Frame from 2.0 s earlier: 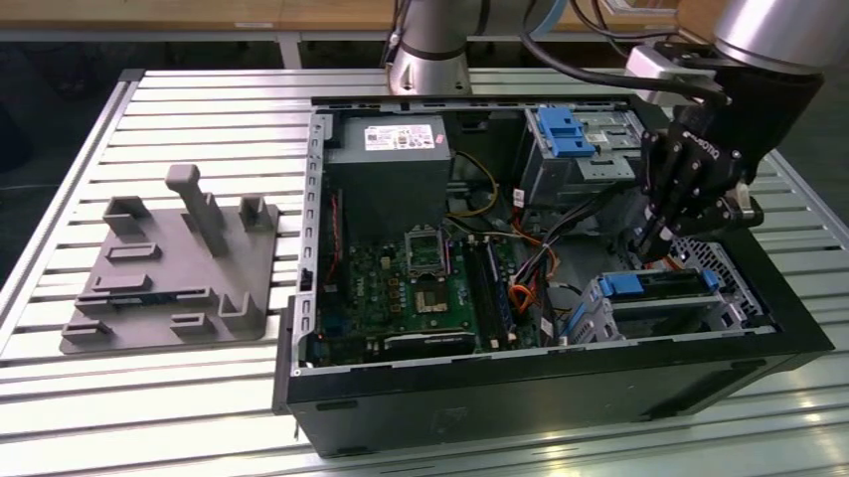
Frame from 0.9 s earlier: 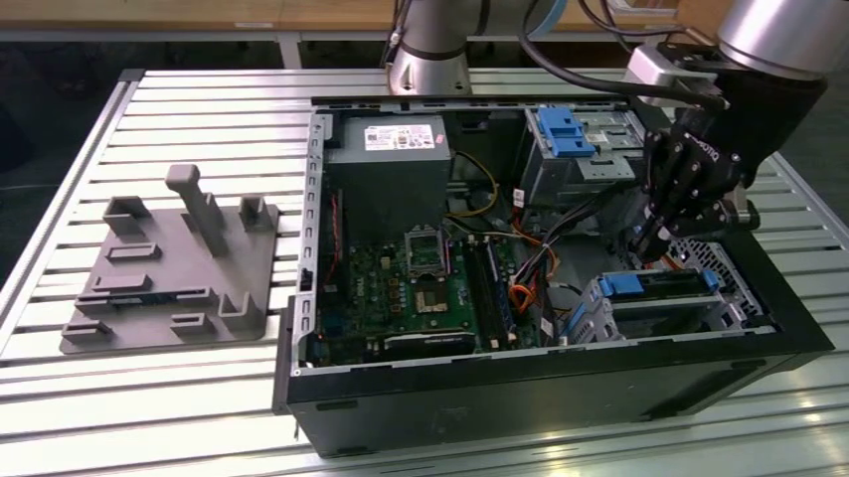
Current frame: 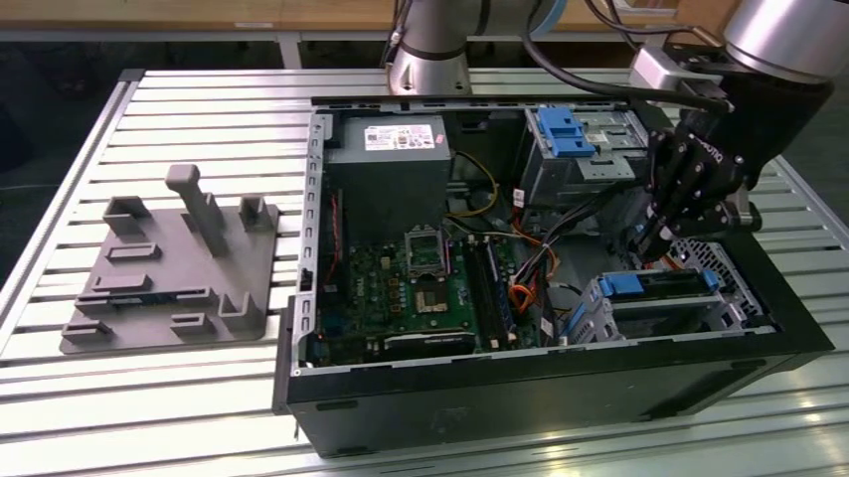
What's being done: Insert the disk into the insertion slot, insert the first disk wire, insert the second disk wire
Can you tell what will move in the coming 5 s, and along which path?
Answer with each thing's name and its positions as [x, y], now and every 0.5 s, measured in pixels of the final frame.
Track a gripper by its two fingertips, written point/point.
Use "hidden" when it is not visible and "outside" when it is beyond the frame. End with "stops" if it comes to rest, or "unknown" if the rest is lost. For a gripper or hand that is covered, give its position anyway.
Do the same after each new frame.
gripper: [647, 246]/[650, 249] [649, 247]/[652, 251] [649, 247]/[651, 250] [649, 245]/[650, 249] [649, 248]/[651, 251] [651, 249]/[653, 253] [655, 254]/[657, 257] [657, 257]/[659, 261] stops

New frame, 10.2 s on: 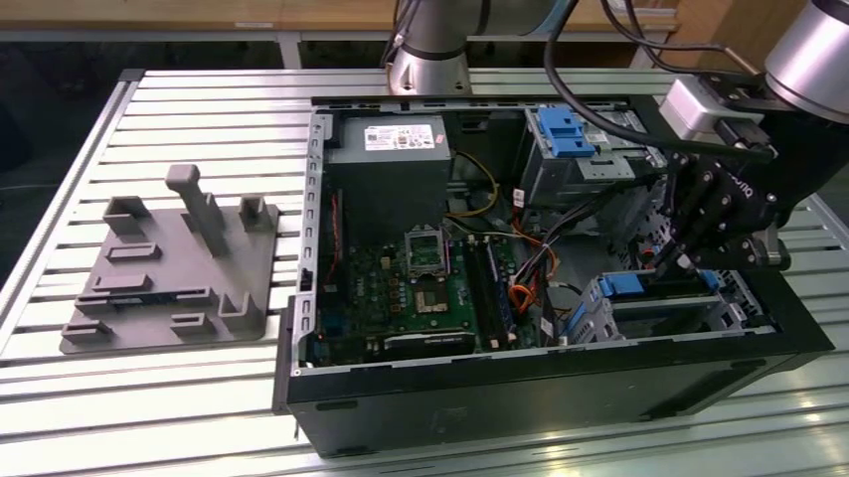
gripper: [663, 269]/[665, 273] [663, 270]/[665, 274] [662, 271]/[664, 275] [661, 272]/[664, 276] [661, 273]/[663, 277] [660, 274]/[663, 277] [657, 266]/[667, 284] [660, 254]/[676, 280] [671, 237]/[688, 264] [683, 221]/[702, 248] [691, 215]/[706, 237]

